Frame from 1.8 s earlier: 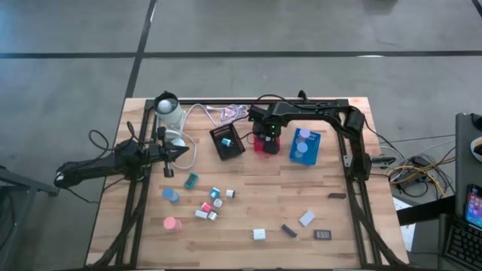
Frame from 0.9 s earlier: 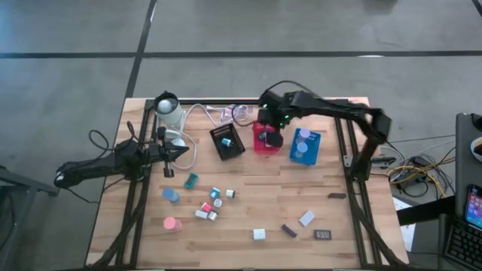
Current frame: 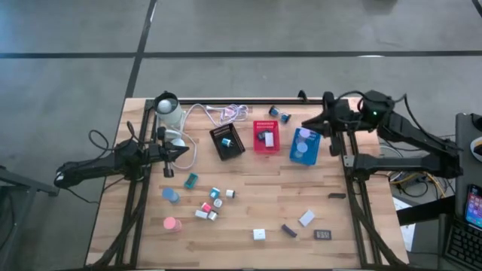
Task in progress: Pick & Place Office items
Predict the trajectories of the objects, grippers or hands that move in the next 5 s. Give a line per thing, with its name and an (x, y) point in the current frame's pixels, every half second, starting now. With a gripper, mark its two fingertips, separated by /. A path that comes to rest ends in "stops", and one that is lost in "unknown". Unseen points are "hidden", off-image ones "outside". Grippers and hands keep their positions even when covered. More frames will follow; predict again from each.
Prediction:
robot's left gripper: (187, 148)/(187, 149) (187, 148)/(187, 149) (187, 148)/(187, 148) (188, 148)/(188, 149) (188, 148)/(188, 149) (187, 148)/(187, 149) (181, 145)/(181, 145) (218, 149)/(218, 150) (234, 165)/(233, 172) (239, 182)/(237, 195) (236, 189)/(233, 202)
robot's right gripper: (303, 126)/(303, 125) (301, 138)/(301, 138) (302, 141)/(302, 141) (302, 144)/(302, 144) (304, 143)/(304, 143) (302, 142)/(302, 142) (302, 143)/(302, 143) (302, 145)/(302, 145) stops

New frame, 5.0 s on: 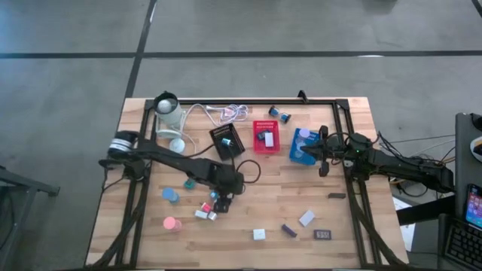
white and black pencil sharpener: hidden hidden hidden hidden (204, 157) (191, 152) (180, 150) (181, 152) (182, 149) (182, 131) hidden
robot's left gripper: (236, 189)/(233, 202) (237, 190)/(234, 203) (235, 194)/(233, 200) (230, 179)/(228, 187) (202, 151)/(201, 158) (190, 147)/(190, 154) (184, 146)/(184, 153) (184, 149)/(184, 156) (184, 149)/(184, 156) (180, 124)/(182, 131) (208, 117)/(211, 124)

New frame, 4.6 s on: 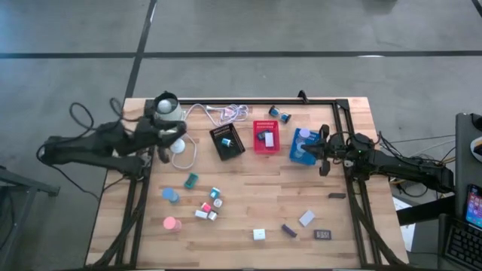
white and black pencil sharpener: (182, 127) hidden hidden hidden hidden hidden hidden (226, 138) stops
robot's left gripper: (186, 123)/(189, 130) (211, 115)/(214, 122) (225, 121)/(227, 127) (227, 130)/(230, 135) (228, 132)/(230, 137) (227, 131)/(230, 139) (228, 128)/(232, 138) (221, 123)/(224, 134) (198, 125)/(199, 130) (199, 141)/(199, 141) (196, 148)/(196, 148)

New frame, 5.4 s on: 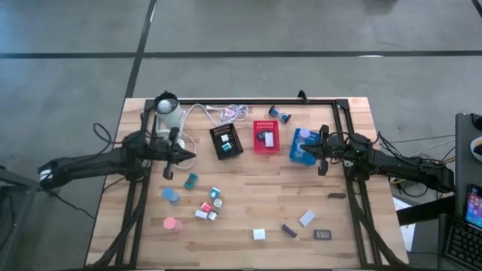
robot's left gripper: (193, 154)/(193, 154) (191, 154)/(191, 155) (192, 156)/(192, 156) (192, 156)/(192, 157) (192, 156)/(192, 156) (184, 150)/(184, 150) (168, 131)/(168, 131) (173, 132)/(173, 132) (168, 154)/(168, 154) (172, 163)/(173, 166) (170, 172)/(172, 184)

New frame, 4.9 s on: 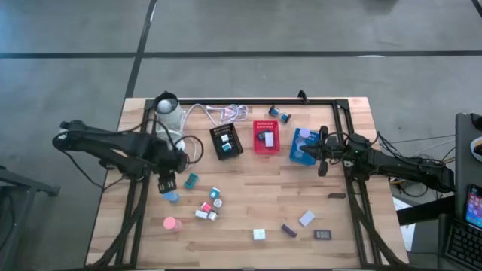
blue hourglass: (171, 196) (171, 196) (171, 196) (171, 196) (171, 197) (179, 192) (193, 181) (200, 171) (202, 160) (197, 159) (202, 164)
robot's left gripper: (171, 168)/(172, 179) (172, 178)/(174, 193) (170, 186)/(172, 200) (170, 189)/(172, 203) (170, 193)/(171, 202) (176, 186)/(176, 196) (185, 170)/(182, 182) (189, 151)/(185, 165) (190, 147)/(186, 160) (187, 150)/(184, 163) (192, 157)/(190, 169)

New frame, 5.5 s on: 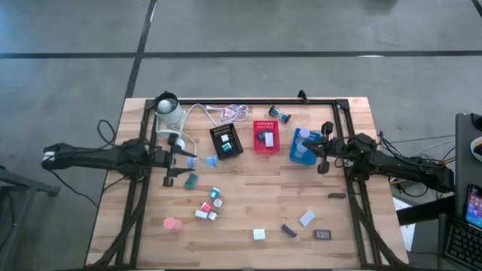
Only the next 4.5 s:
blue hourglass: (203, 162) (201, 162) (209, 157) (223, 152) (233, 141) (237, 142) (239, 143) (239, 143) (239, 144) (247, 145)
robot's left gripper: (193, 155)/(192, 167) (192, 155)/(190, 166) (199, 150)/(198, 162) (211, 142)/(210, 155) (219, 132)/(218, 144) (226, 132)/(224, 145) (226, 131)/(225, 144) (227, 133)/(225, 145) (227, 133)/(225, 146) (213, 131)/(208, 155)
robot's right gripper: (302, 143)/(302, 143) (302, 143)/(302, 143) (300, 145)/(301, 142) (284, 154)/(285, 141) (266, 150)/(268, 135) (252, 146)/(253, 131) (251, 151)/(251, 137) (248, 149)/(249, 139) (248, 149)/(249, 140) (253, 147)/(254, 137)

